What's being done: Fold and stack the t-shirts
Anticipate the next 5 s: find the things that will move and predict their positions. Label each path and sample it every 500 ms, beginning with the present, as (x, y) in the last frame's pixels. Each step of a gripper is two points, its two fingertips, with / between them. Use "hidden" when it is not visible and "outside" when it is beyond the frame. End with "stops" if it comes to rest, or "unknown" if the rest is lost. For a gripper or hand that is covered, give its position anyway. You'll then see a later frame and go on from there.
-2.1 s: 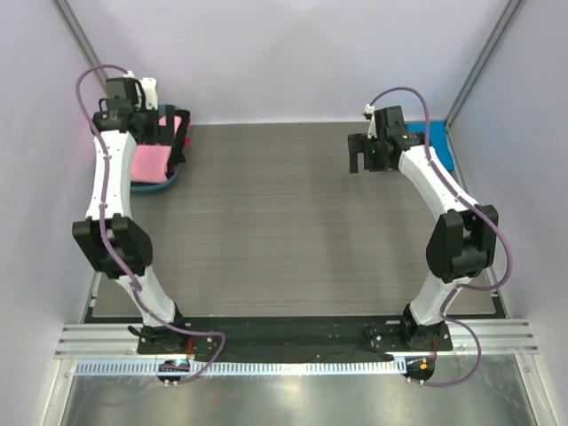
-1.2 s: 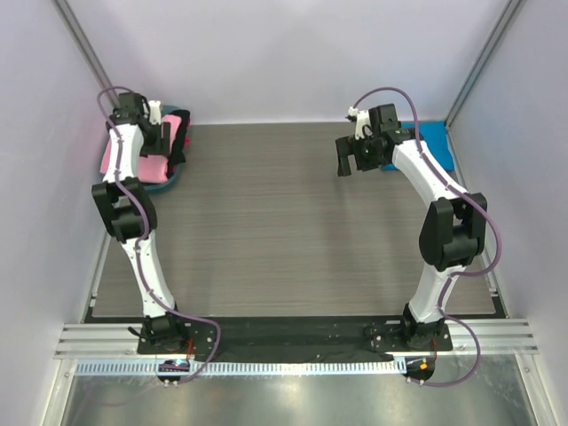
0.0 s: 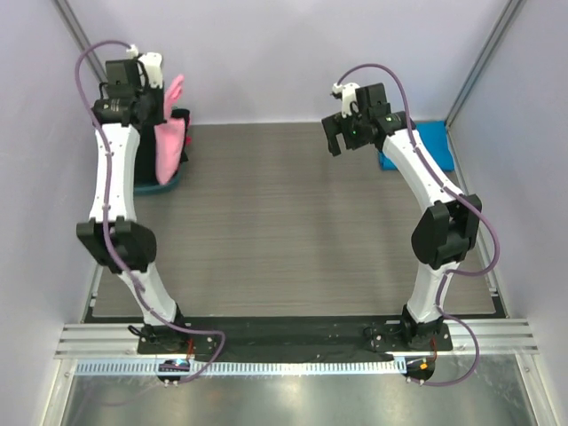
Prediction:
pink t-shirt: (166, 138) (246, 172) (281, 188) (284, 192) (284, 192) (284, 191) (288, 190) (303, 189) stops
robot's left gripper: (163, 115)/(163, 115) (246, 133)/(246, 133) (270, 162)/(285, 171) (195, 148)/(220, 155) (177, 173)/(202, 176) (176, 172)/(201, 175) (172, 173)/(197, 175) (168, 158)/(193, 161) (168, 159)/(194, 162) (168, 164)/(194, 166) (164, 167)/(189, 168)
robot's right gripper: (331, 149)/(358, 138) (344, 134)/(374, 122) (346, 173)/(369, 153) (318, 199)/(328, 186) (311, 190)/(319, 182) (312, 189)/(313, 189) (310, 174)/(310, 174) (311, 74)/(311, 74) (317, 168)/(330, 160) (322, 162)/(335, 156) (327, 165)/(336, 161)

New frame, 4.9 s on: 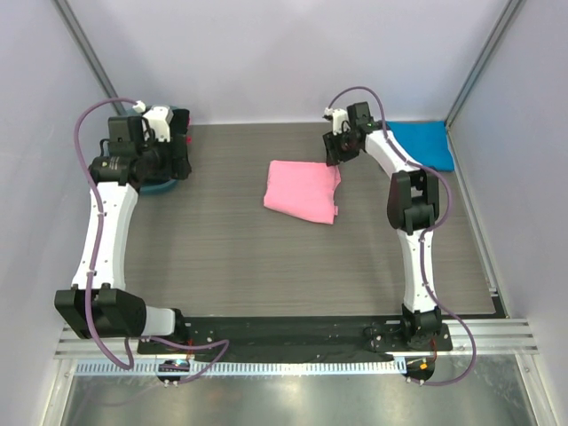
pink t-shirt: (303, 189) (303, 189) (303, 188) (306, 161) (305, 153) (299, 154) (302, 181) (286, 204) (279, 206) stops
robot's left gripper: (165, 167)/(190, 168) (162, 171)/(187, 172) (159, 171)/(185, 172) (154, 168)/(181, 170) (157, 166)/(184, 168) (158, 161)/(185, 164) (171, 161)/(197, 167) (178, 167)/(203, 173) (199, 172)/(222, 180) (232, 188)/(251, 200) (257, 171)/(276, 183)
robot's right gripper: (326, 165)/(336, 161) (327, 165)/(329, 164) (322, 161)/(322, 161) (316, 74)/(316, 74) (310, 39)/(310, 39) (292, 93)/(292, 93) (274, 106)/(275, 105) (307, 194)/(315, 181) (334, 241)/(338, 227) (334, 223)/(337, 217) (337, 211)/(337, 211)

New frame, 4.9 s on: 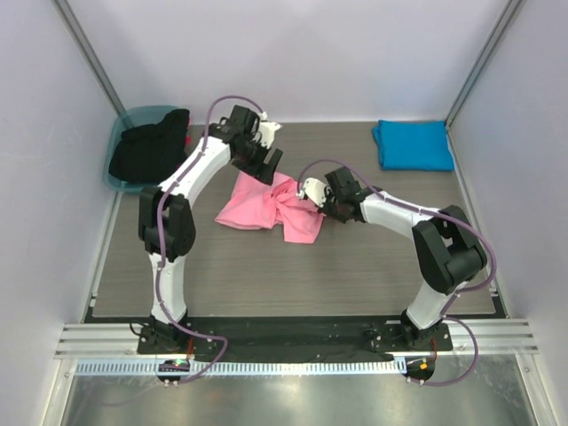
pink t-shirt: (277, 207) (277, 207) (290, 201) (313, 189) (303, 228) (299, 226) stops
robot's left gripper: (254, 173)/(272, 184) (269, 180)/(284, 191) (268, 173)/(268, 173) (218, 173)/(218, 173) (216, 190)/(216, 190) (207, 169)/(224, 175) (202, 166)/(220, 173) (203, 168)/(221, 175) (202, 168)/(221, 176) (207, 168)/(225, 177) (254, 188)/(266, 205)
robot's right gripper: (337, 213)/(337, 212) (338, 209)/(338, 209) (341, 197)/(341, 197) (360, 155)/(360, 155) (355, 162)/(355, 162) (359, 163)/(367, 159) (357, 203)/(361, 202) (355, 212)/(360, 211) (354, 209)/(358, 208) (355, 208)/(355, 208) (363, 166)/(363, 166)

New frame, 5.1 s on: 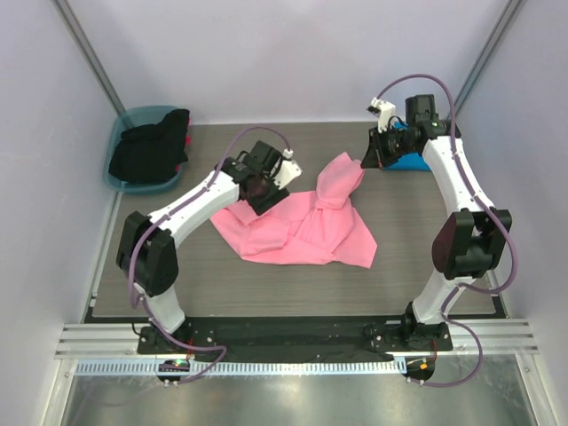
pink t-shirt: (300, 223) (300, 223) (300, 223) (299, 222) (299, 222) (299, 222) (299, 222) (299, 222) (299, 222) (299, 222) (303, 209)
robot's left gripper: (251, 192)/(263, 208) (245, 204)/(255, 220) (252, 208)/(252, 208) (245, 169)/(250, 175) (241, 184)/(248, 192) (238, 205)/(246, 214) (239, 200)/(246, 207) (240, 203)/(244, 208) (238, 209)/(242, 213) (242, 206)/(242, 206) (240, 195)/(240, 195)

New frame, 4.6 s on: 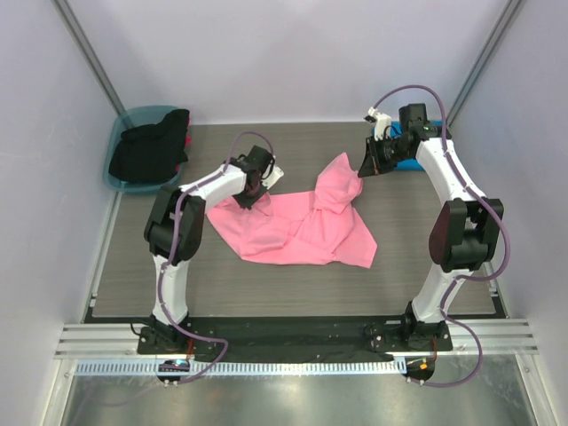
pink t-shirt: (299, 222) (304, 204) (309, 187) (325, 166) (328, 184) (311, 236) (300, 231) (298, 218) (297, 209) stops
robot's left gripper: (242, 205)/(242, 205) (235, 183)/(235, 183) (195, 143)/(195, 143) (138, 126)/(138, 126) (88, 137)/(88, 137) (164, 143)/(164, 143) (209, 148)/(209, 148) (220, 130)/(220, 130) (220, 124)/(220, 124) (219, 124)/(219, 124) (216, 133)/(216, 133)
robot's right gripper: (359, 175)/(359, 175) (361, 158)/(361, 158) (400, 75)/(400, 75) (471, 48)/(471, 48) outside (461, 81)/(461, 81) (396, 121)/(396, 121) (384, 109)/(384, 109) (380, 109)/(380, 109) (386, 103)/(386, 103) (382, 125)/(382, 125)

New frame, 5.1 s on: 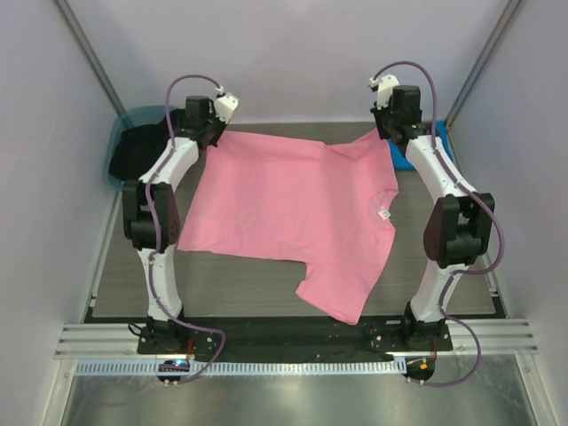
pink t-shirt: (296, 209) (296, 213) (296, 219) (296, 224) stops
robot's left gripper: (215, 133)/(215, 133) (215, 134)/(215, 134) (213, 149)/(213, 149) (211, 160)/(211, 160) (207, 176)/(207, 176) (192, 161)/(202, 169) (211, 177)/(217, 181) (213, 186)/(217, 188) (204, 186)/(207, 188) stops
robot's right gripper: (383, 125)/(383, 125) (390, 124)/(390, 124) (392, 153)/(392, 153) (387, 174)/(387, 174) (382, 182)/(382, 182) (378, 183)/(378, 183) (378, 184)/(378, 184) (375, 186)/(375, 186) (377, 184)/(377, 184) (368, 173)/(379, 169) (348, 228)/(352, 224)

